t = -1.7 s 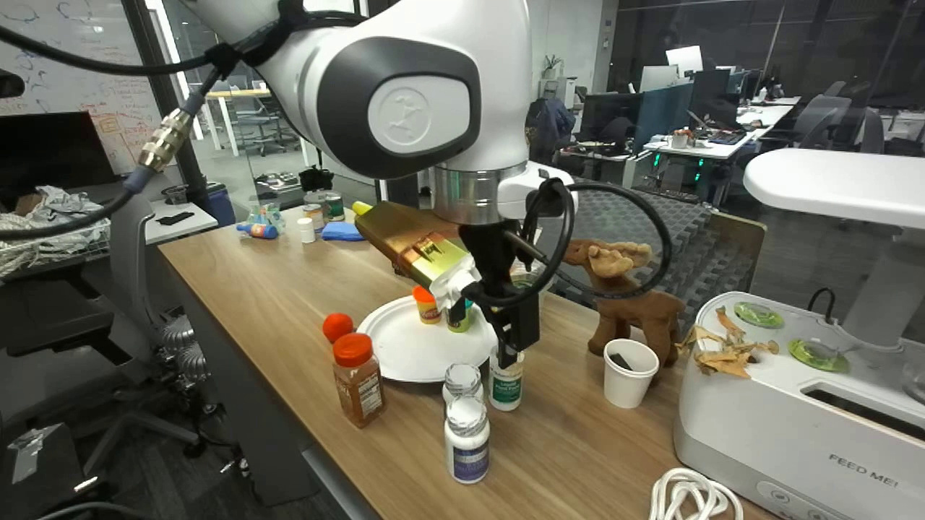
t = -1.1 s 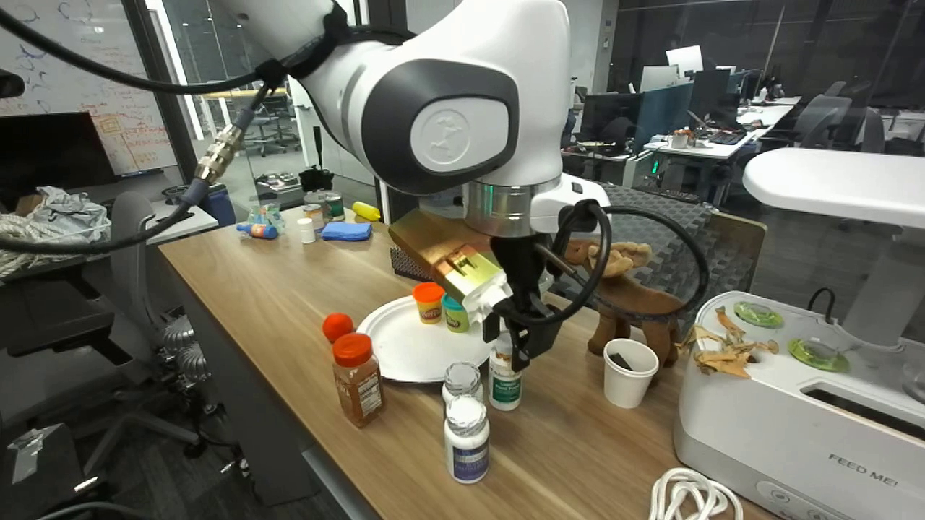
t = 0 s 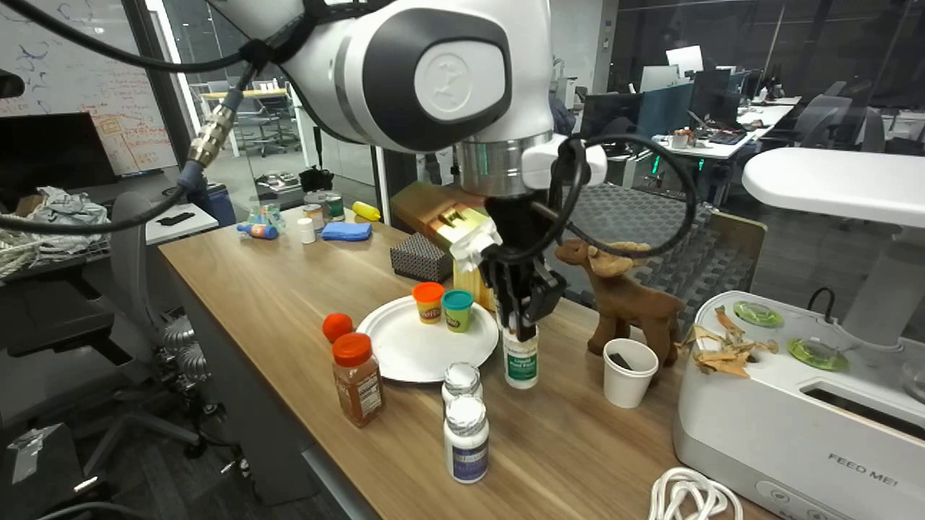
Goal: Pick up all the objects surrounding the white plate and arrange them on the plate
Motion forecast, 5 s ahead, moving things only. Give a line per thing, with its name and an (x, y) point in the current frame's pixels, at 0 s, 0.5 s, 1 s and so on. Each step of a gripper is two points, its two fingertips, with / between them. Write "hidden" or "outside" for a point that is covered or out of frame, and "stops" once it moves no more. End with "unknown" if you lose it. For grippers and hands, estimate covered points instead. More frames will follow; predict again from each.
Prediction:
white bottle with green label: (520, 354) (477, 316) (453, 316) (449, 324) (458, 321) (464, 321) (464, 321) (464, 321) (464, 321) hidden hidden
gripper: (526, 338)/(511, 326) (483, 286)/(469, 279) (447, 295)/(435, 288) (452, 310)/(441, 302) (461, 307)/(449, 299) (467, 308)/(455, 300) (471, 314)/(449, 295) (494, 310)/(460, 280) (468, 329)/(436, 290) (469, 370)/(429, 328) (481, 384)/(431, 346)

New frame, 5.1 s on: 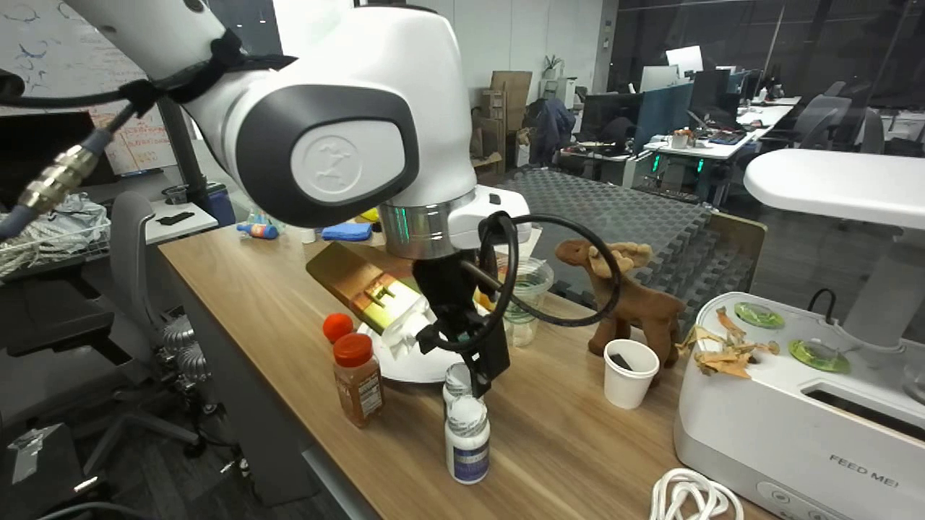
white bottle with grey label: (462, 400) (462, 400) (463, 401) (465, 404) (467, 408) (457, 377) (423, 332) (392, 310) (398, 308) stops
gripper: (480, 390)/(430, 352) (493, 391)/(444, 357) (499, 387)/(445, 352) (486, 387)/(446, 361) (489, 393)/(463, 378) (482, 374)/(459, 357) (444, 311)/(426, 297) (409, 300)/(394, 287) (414, 297)/(400, 286) (415, 295)/(401, 285) (427, 285)/(399, 264)

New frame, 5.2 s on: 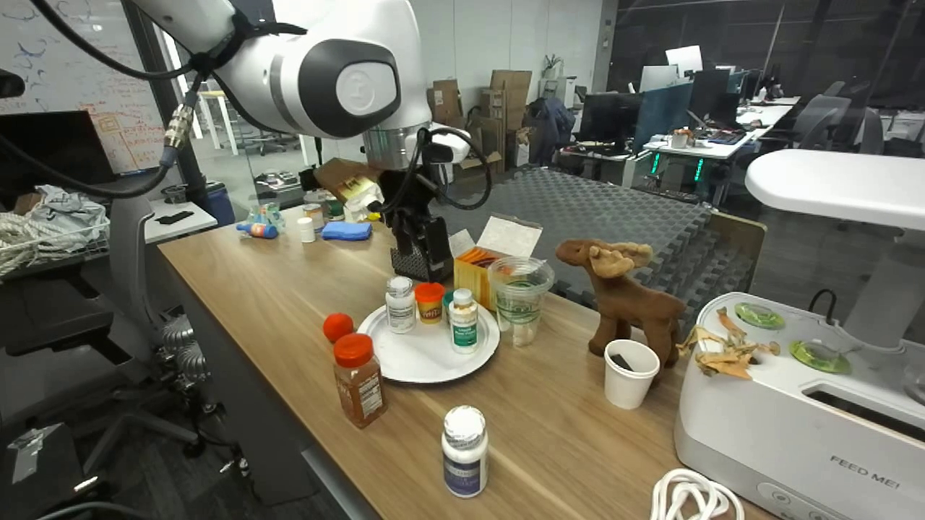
gripper: (435, 280)/(407, 257) (423, 330)/(409, 291) (440, 424)/(438, 359) (449, 459)/(452, 386) (460, 463)/(469, 389) (478, 452)/(484, 410) (493, 427)/(494, 419) (479, 440)/(481, 400) (447, 418)/(454, 355) (439, 434)/(447, 370) (446, 437)/(452, 384)

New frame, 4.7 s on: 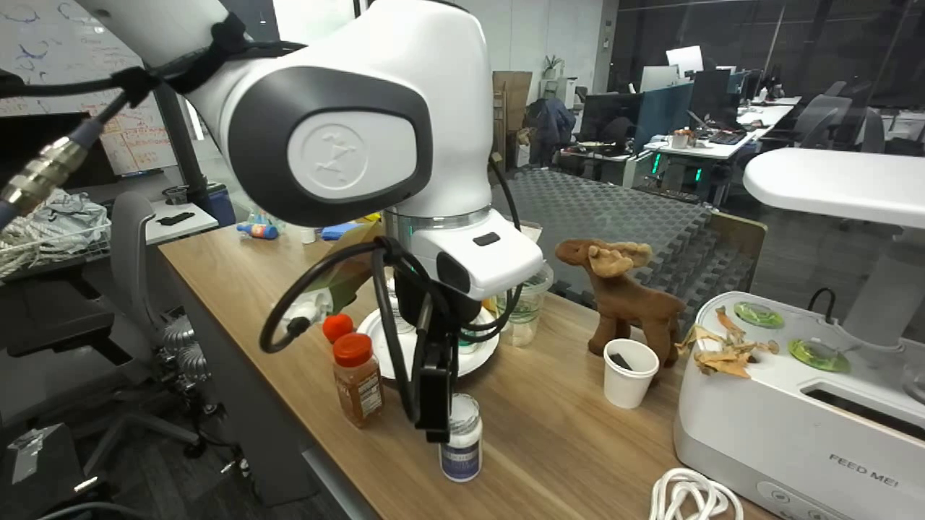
white bottle with purple label: (460, 438) (461, 436) (467, 430) (466, 362) (434, 288) (415, 285) (416, 299) (420, 310) (422, 316) stops
gripper: (440, 438)/(448, 373) (448, 436)/(453, 394) (456, 430)/(459, 399) (467, 364)/(465, 340) (423, 268)/(417, 253) (409, 278)/(400, 264) (413, 297)/(403, 283) (418, 301)/(408, 287) (422, 308)/(412, 294) (430, 308)/(412, 287) (444, 290)/(420, 262)

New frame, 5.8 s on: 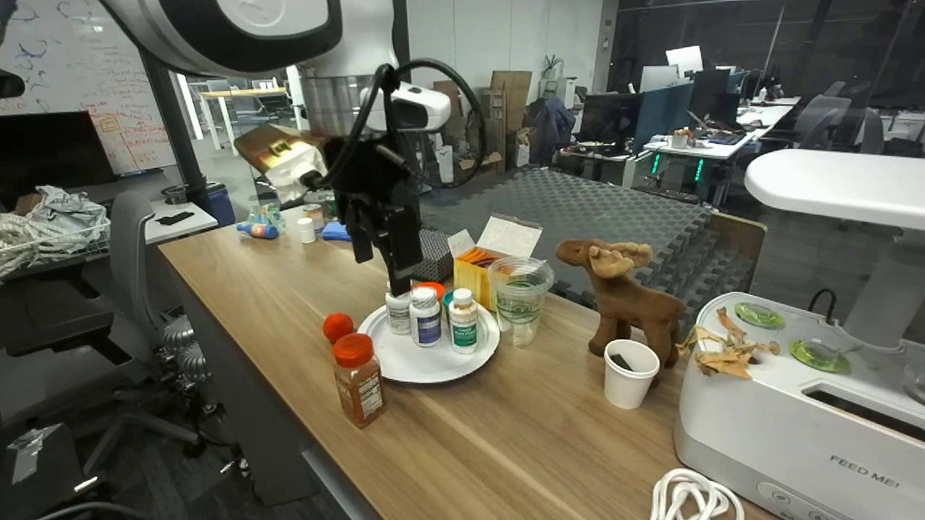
spice jar with red lid: (358, 380) (358, 380) (358, 380) (362, 382) (366, 386) (371, 387) (393, 367) (414, 346) (430, 331) stops
gripper: (402, 291)/(367, 262) (368, 331)/(331, 296) (364, 363)/(328, 325) (368, 373)/(336, 337) (370, 372)/(352, 352) (380, 373)/(362, 353) (413, 325)/(392, 309) (434, 310)/(411, 295) (448, 320)/(426, 305) (441, 325)/(420, 310) (457, 298)/(418, 271)

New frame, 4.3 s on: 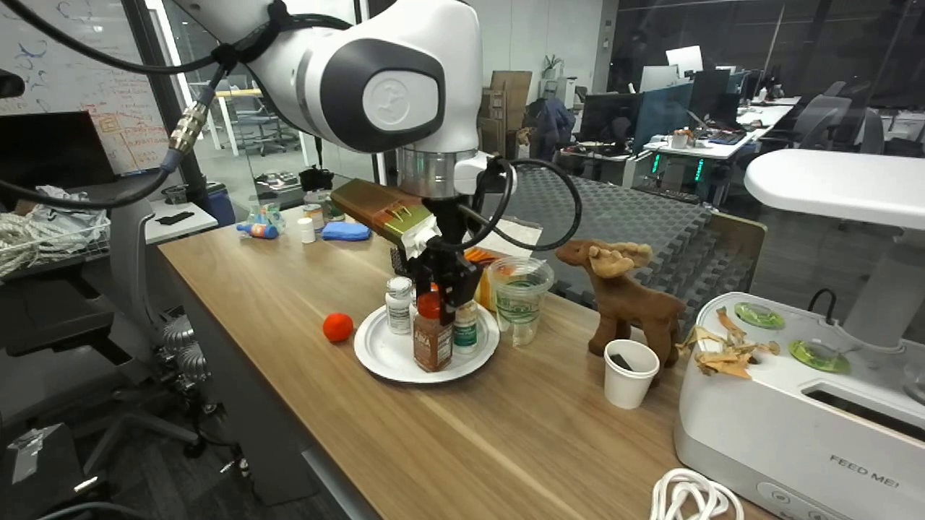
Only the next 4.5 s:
small red ball: (338, 328) (338, 328) (338, 328) (338, 328) (338, 328) (338, 328) (338, 324) (336, 315) (345, 313) (364, 317)
gripper: (446, 323)/(424, 308) (450, 318)/(416, 294) (427, 247)/(403, 221) (317, 266)/(326, 233) (320, 315)/(336, 277) (323, 342)/(343, 304) (340, 339)/(355, 312) (339, 334)/(350, 314) (334, 318)/(343, 299) (367, 333)/(376, 313)

